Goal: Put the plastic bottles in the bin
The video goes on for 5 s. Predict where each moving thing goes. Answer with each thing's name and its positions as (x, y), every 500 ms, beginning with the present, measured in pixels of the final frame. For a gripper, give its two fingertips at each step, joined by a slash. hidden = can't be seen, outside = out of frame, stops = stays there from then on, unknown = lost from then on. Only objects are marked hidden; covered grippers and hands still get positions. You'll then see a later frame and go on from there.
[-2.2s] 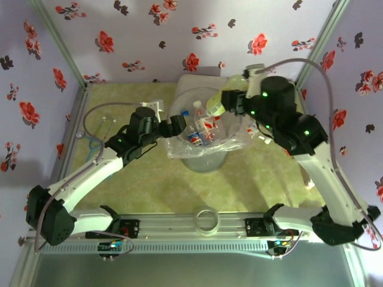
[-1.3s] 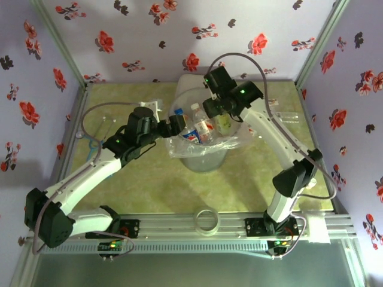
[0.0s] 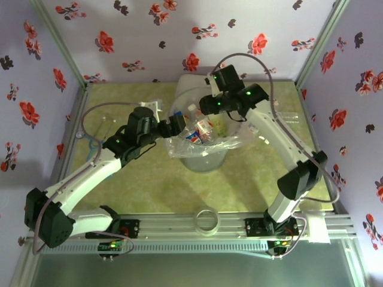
orange-label bottle with red cap: hidden (287, 145) (287, 145) (287, 145) (285, 144) (284, 143) (279, 124) (250, 91) (211, 96) (203, 118) (198, 123)
robot's right gripper: (204, 106)/(214, 102) (262, 94)/(283, 101) (280, 124)/(303, 123) (276, 131)/(294, 130) (271, 131)/(286, 131) (273, 132)/(284, 132) (279, 105)/(292, 106) (246, 64)/(260, 63) (198, 73)/(209, 69) (190, 99)/(200, 98) (194, 90)/(209, 87)

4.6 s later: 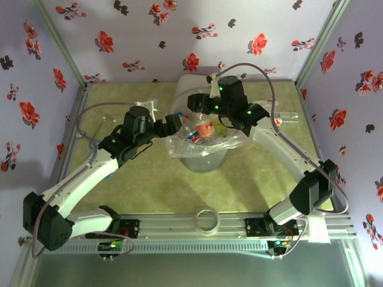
orange-label bottle with red cap: (202, 121) (197, 123) (193, 124) stops
red-label water bottle: hidden hidden hidden hidden (250, 125) (250, 125) (250, 125) (250, 125) (250, 125) (261, 124) (287, 117)
robot's left gripper: (160, 121)/(177, 116) (160, 121)/(177, 116) (160, 121)/(177, 116) (155, 120)/(171, 115) (154, 121)/(170, 116) stops
robot's right gripper: (189, 99)/(201, 98) (194, 90)/(208, 87) (176, 95)/(185, 93) (182, 97)/(190, 95) (231, 85)/(250, 85) (258, 113)/(269, 128) (259, 121)/(261, 138) (258, 126)/(255, 142) (259, 126)/(255, 139) (269, 126)/(267, 137) (305, 112)/(311, 124)

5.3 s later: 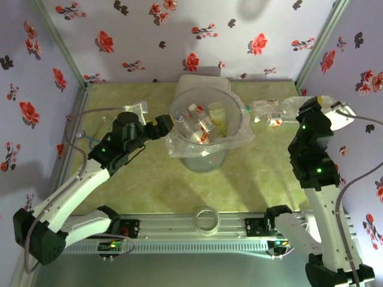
red-label water bottle: (311, 107) (254, 88) (220, 115) (210, 117) (204, 119) (204, 120) stops
robot's left gripper: (152, 121)/(168, 115) (152, 122)/(168, 116) (152, 122)/(168, 116) (150, 121)/(166, 115) (148, 122)/(164, 116) (146, 109)/(163, 104) (157, 106)/(174, 102) (157, 109)/(174, 104) (151, 114)/(170, 109) (145, 117)/(163, 113) (139, 119)/(158, 114)
robot's right gripper: (320, 100)/(330, 111) (268, 78)/(282, 82) (217, 98)/(229, 96) (199, 109)/(211, 104) (192, 113)/(211, 104) (214, 101)/(230, 97) (204, 106)/(214, 105) (202, 107)/(214, 105) (261, 84)/(278, 94) (280, 112)/(285, 128) (280, 109)/(284, 124)

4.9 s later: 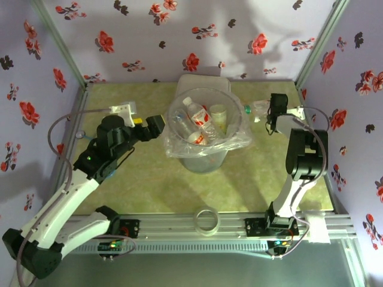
red-label water bottle: (278, 118) (275, 124) (273, 129) (265, 147) (258, 160) (257, 162) (260, 157) (274, 131) (261, 112) (229, 99) (218, 106)
robot's left gripper: (139, 119)/(158, 114) (138, 120)/(157, 115) (138, 123)/(157, 118) (140, 125)/(158, 119) (140, 124)/(158, 118) (139, 125)/(157, 119) (138, 126)/(156, 119) (139, 124)/(157, 118) (150, 121)/(167, 116) (156, 125)/(174, 119) (158, 125)/(176, 120)
robot's right gripper: (281, 109)/(285, 124) (277, 113)/(280, 125) (277, 120)/(281, 129) (254, 143)/(264, 148) (257, 145)/(277, 153) (251, 135)/(271, 141) (250, 141)/(263, 145) (266, 116)/(278, 119) (287, 63)/(300, 67) (218, 65)/(228, 65) (204, 91)/(215, 88)

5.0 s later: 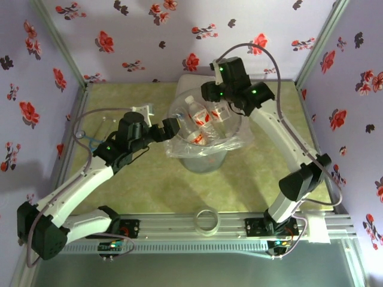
red-label water bottle: (218, 108) (215, 114) (220, 117) (223, 120) stops
robot's left gripper: (158, 125)/(176, 120) (157, 124)/(175, 118) (157, 124)/(175, 118) (158, 124)/(175, 118) (157, 125)/(175, 119) (157, 125)/(174, 119) (156, 125)/(174, 119) (151, 122)/(169, 117) (152, 95)/(168, 92) (170, 97)/(176, 96) (168, 105)/(173, 105)
robot's right gripper: (205, 89)/(216, 86) (199, 95)/(211, 92) (199, 98)/(218, 93) (208, 96)/(230, 91) (215, 94)/(227, 91) (212, 107)/(222, 105) (213, 101)/(229, 98) (217, 106)/(228, 104) (213, 108)/(227, 106) (225, 102)/(241, 101) (227, 100)/(244, 100)

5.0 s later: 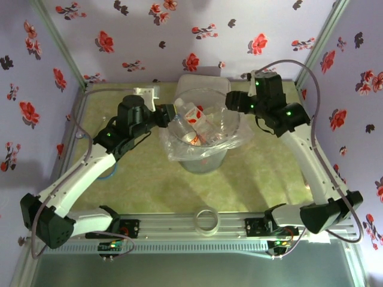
clear bottle with white patterned label: hidden (263, 107) (263, 107) (263, 107) (262, 106) (257, 106) (253, 105) (246, 105) (245, 106) (251, 101) (256, 91)
robot's left gripper: (168, 105)/(173, 105) (160, 110)/(175, 109) (140, 109)/(157, 108) (135, 115)/(153, 113) (135, 116)/(153, 114) (147, 94)/(165, 93) (144, 100)/(163, 100) (133, 107)/(152, 105) (134, 108)/(153, 106) (134, 107)/(153, 105) (148, 84)/(167, 82)
robot's right gripper: (230, 97)/(247, 98) (253, 95)/(267, 105) (245, 99)/(255, 111) (243, 107)/(250, 115) (254, 104)/(258, 108) (277, 93)/(283, 96) (247, 103)/(264, 111) (229, 103)/(245, 112) (235, 111)/(246, 117) (248, 110)/(258, 115) (271, 93)/(283, 98)

